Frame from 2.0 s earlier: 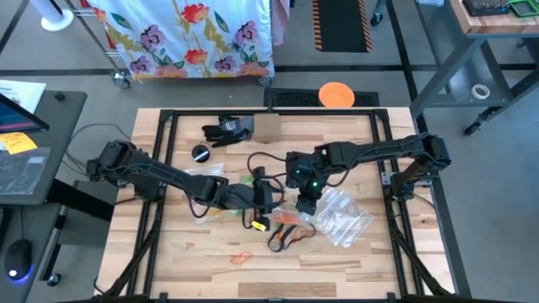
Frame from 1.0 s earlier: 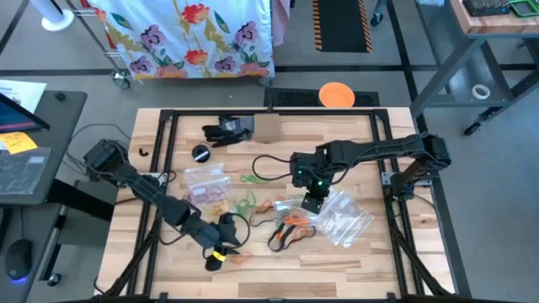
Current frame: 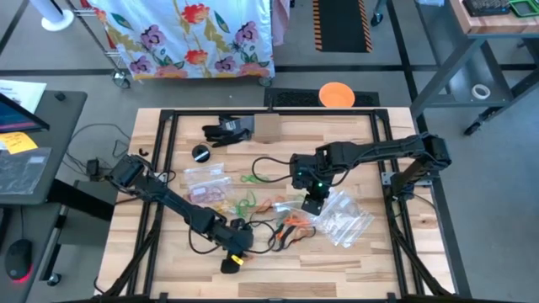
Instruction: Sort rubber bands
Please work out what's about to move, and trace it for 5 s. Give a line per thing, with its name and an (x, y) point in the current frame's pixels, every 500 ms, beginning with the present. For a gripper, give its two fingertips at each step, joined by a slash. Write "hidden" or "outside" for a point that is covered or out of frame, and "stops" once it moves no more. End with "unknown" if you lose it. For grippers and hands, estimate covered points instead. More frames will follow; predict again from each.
clear zip bag with orange bands: (294, 213) (294, 213) (294, 213) (294, 213) (293, 209) (292, 205) (291, 202) stops
robot's left gripper: (245, 254)/(244, 258) (246, 254)/(245, 259) (248, 254)/(247, 259) (252, 241)/(252, 241) (281, 200)/(281, 200) (293, 189)/(293, 189) (301, 195)/(301, 195) (295, 191)/(295, 191) (293, 197)/(293, 197) (293, 196)/(293, 203) (292, 188)/(293, 198)
robot's right gripper: (310, 211)/(310, 211) (310, 211)/(310, 210) (309, 211)/(309, 211) (309, 211)/(309, 211) (308, 211)/(308, 211) (304, 209)/(304, 209) (298, 196)/(298, 196) (299, 201)/(299, 201) (299, 206)/(299, 206) stops

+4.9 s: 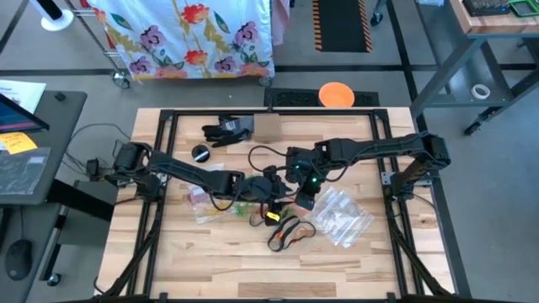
clear zip bag with orange bands: (289, 201) (287, 193) (287, 194) (286, 199) (298, 181) (303, 178) (302, 185) stops
orange rubber band: hidden (286, 194) (285, 194) (286, 200) (298, 183) (303, 181) (302, 188) stops
robot's left gripper: (292, 190)/(293, 201) (290, 184)/(292, 195) (287, 178)/(290, 188) (266, 178)/(270, 187) (259, 186)/(261, 196) (277, 197)/(275, 206) (281, 200)/(279, 207) (274, 199)/(274, 199) (283, 210)/(283, 210) (281, 201)/(280, 202) (279, 191)/(279, 195)
robot's right gripper: (298, 205)/(298, 205) (298, 206)/(298, 206) (300, 207)/(300, 207) (304, 206)/(304, 205) (311, 187)/(311, 186) (319, 184)/(319, 183) (319, 193)/(319, 193) stops

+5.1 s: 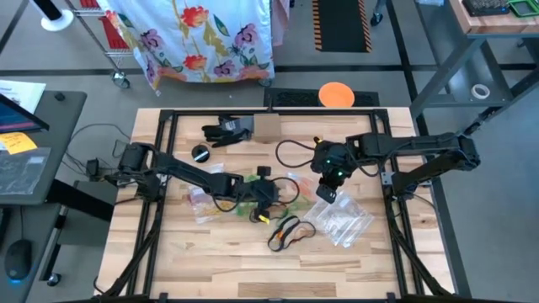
clear zip bag with orange bands: (301, 188) (301, 188) (301, 188) (301, 188) (301, 189) (301, 189) (301, 189) (301, 189) (301, 189) (297, 195) (290, 197)
orange rubber band: (302, 190) (302, 190) (302, 190) (302, 190) (302, 191) (302, 192) (302, 192) (302, 192) (302, 192) (296, 198) (289, 201)
robot's left gripper: (280, 189)/(280, 195) (277, 192)/(276, 203) (278, 195)/(278, 205) (278, 196)/(277, 204) (278, 200)/(278, 200) (276, 203)/(276, 204) (276, 202)/(275, 211) (278, 201)/(276, 210) (276, 200)/(276, 200) (281, 206)/(281, 206) (285, 195)/(285, 195)
robot's right gripper: (317, 192)/(317, 192) (317, 192)/(317, 192) (317, 192)/(317, 192) (317, 193)/(317, 192) (317, 193)/(317, 193) (317, 193)/(317, 193) (317, 193)/(317, 193) (317, 193)/(317, 193) (317, 193)/(317, 193) (313, 194)/(313, 193) (299, 202)/(299, 202)

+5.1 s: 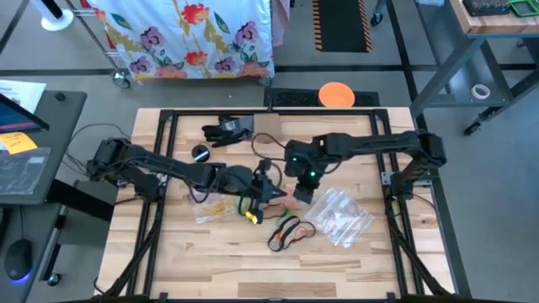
orange rubber band: (288, 201) (286, 203) (284, 205) (285, 202) (284, 193) (285, 189) (285, 188) (287, 190) stops
orange rubber band: (283, 199) (280, 200) (278, 202) (277, 201) (276, 199) (276, 197) (273, 197) (270, 200) (267, 203) (263, 206) (263, 206)
robot's left gripper: (286, 193)/(286, 193) (285, 198)/(285, 198) (283, 197)/(283, 197) (282, 197)/(282, 197) (280, 193)/(280, 193) (281, 194)/(281, 194) (280, 189)/(280, 189) (281, 181)/(281, 190) (282, 169)/(284, 178) (252, 181)/(253, 189) (258, 202)/(257, 209)
robot's right gripper: (297, 202)/(297, 202) (296, 204)/(296, 204) (292, 202)/(292, 202) (295, 201)/(295, 201) (294, 198)/(294, 198) (296, 192)/(296, 192) (296, 193)/(296, 192) (296, 193)/(296, 193) (295, 188)/(295, 188) (300, 192)/(300, 192) (302, 189)/(302, 188)

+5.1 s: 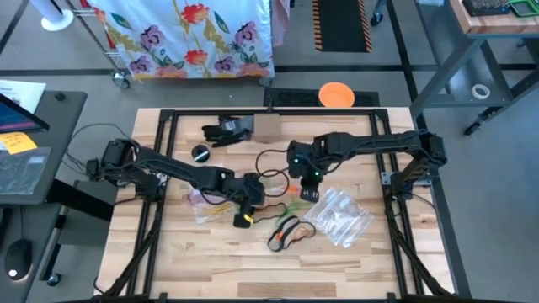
clear zip bag with orange bands: (287, 189) (291, 190) (294, 193) (294, 196) (294, 197) (295, 197) (290, 198) (285, 201) stops
orange rubber band: (291, 189) (295, 190) (297, 193) (297, 196) (298, 197) (298, 196) (292, 198) (285, 202) stops
orange rubber band: (263, 206) (263, 206) hidden hidden hidden hidden hidden (286, 199) stops
robot's left gripper: (262, 202)/(261, 209) (265, 197)/(264, 205) (266, 196)/(265, 203) (264, 196)/(264, 204) (260, 198)/(260, 199) (264, 204)/(264, 204) (284, 203)/(284, 203) (291, 193)/(291, 193) (290, 197)/(290, 197) (289, 194)/(289, 194) (289, 201)/(289, 201)
robot's right gripper: (303, 189)/(303, 188) (305, 191)/(305, 191) (310, 194)/(310, 194) (311, 197)/(311, 197) (312, 198)/(312, 197) (313, 198)/(313, 198) (302, 197)/(302, 197) (296, 197)/(296, 197) (303, 205)/(303, 205) (299, 202)/(299, 202) (298, 201)/(298, 201)

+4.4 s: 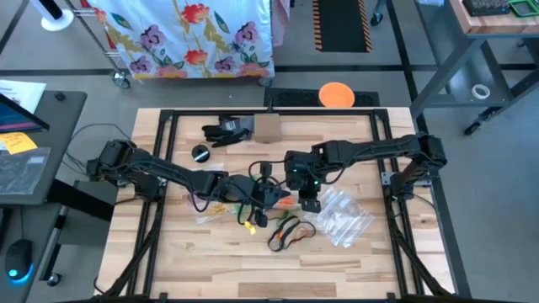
clear zip bag with orange bands: (286, 202) (286, 203) (285, 204) (286, 206) (289, 206) (291, 207) (294, 209) stops
orange rubber band: (286, 202) (285, 203) (284, 204) (286, 207) (289, 206) (291, 207) (294, 210) stops
robot's left gripper: (289, 194)/(289, 194) (289, 202)/(289, 202) (289, 199)/(289, 199) (288, 197)/(288, 197) (286, 207)/(286, 207) (286, 202)/(286, 202) (287, 199)/(286, 204) (286, 197)/(285, 204) (287, 196)/(286, 202) (291, 198)/(291, 198) (289, 204)/(289, 204)

